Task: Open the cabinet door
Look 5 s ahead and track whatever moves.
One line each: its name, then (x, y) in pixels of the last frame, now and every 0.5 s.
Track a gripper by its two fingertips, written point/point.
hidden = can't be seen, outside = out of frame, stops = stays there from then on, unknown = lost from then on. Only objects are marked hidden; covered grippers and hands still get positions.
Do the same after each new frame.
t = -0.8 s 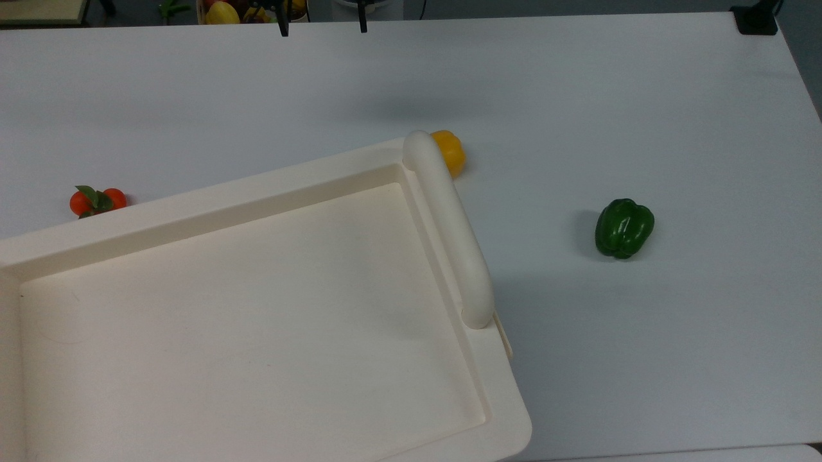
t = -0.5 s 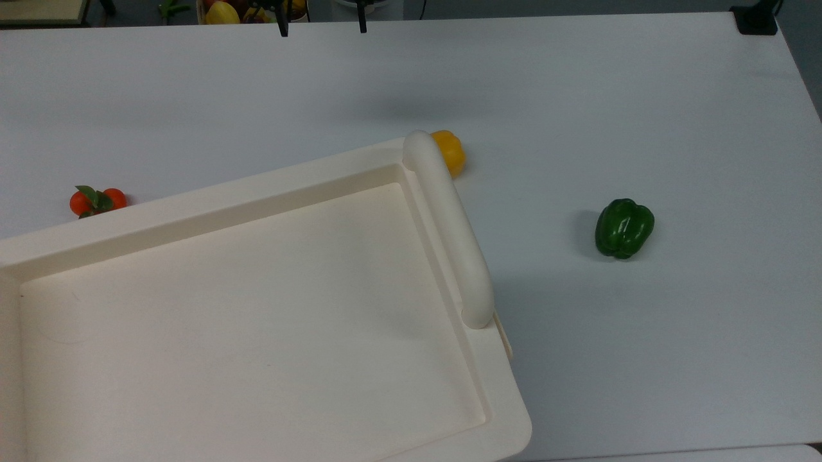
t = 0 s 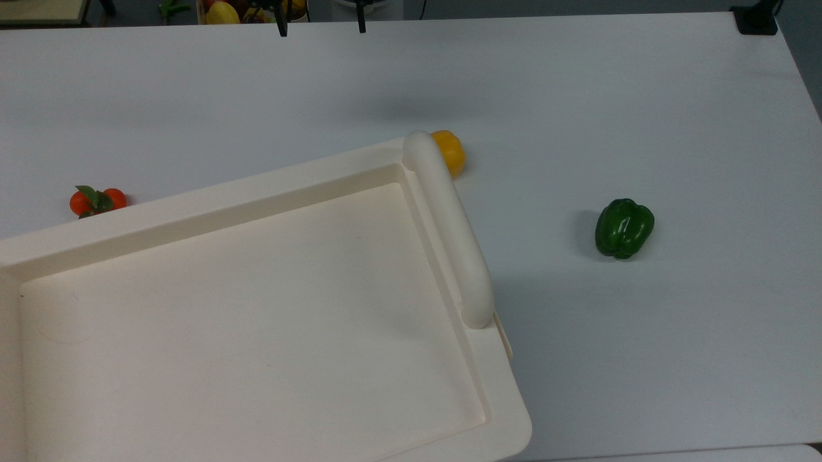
cream cabinet door: hidden hidden hidden hidden hidden hidden hidden hidden hidden (229, 216) (210, 191)
gripper: (291, 32)/(363, 27) (289, 30)/(361, 26) (292, 39)/(367, 32) (298, 96)/(372, 86) (318, 158)/(377, 151) (323, 194)/(383, 185) (347, 209)/(379, 205) (353, 211)/(372, 209) (351, 203)/(369, 201) (326, 171)/(348, 169) (235, 107)/(307, 104)

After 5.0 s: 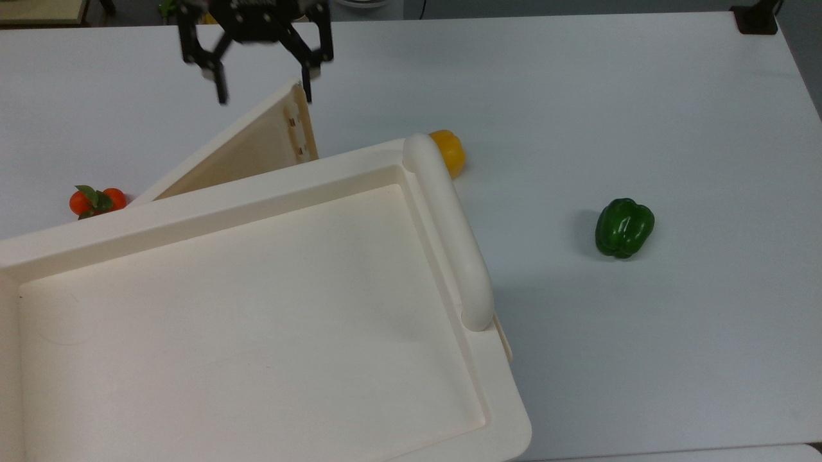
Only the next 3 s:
cream cabinet door: (209, 190) (188, 176) (176, 170) (159, 166) (141, 163) (121, 162) (112, 162)
gripper: (231, 103)/(306, 101) (180, 42)/(258, 46) (195, 58)/(267, 69) (179, 88)/(247, 103) (138, 70)/(203, 89) (97, 49)/(160, 72) outside/(156, 11)

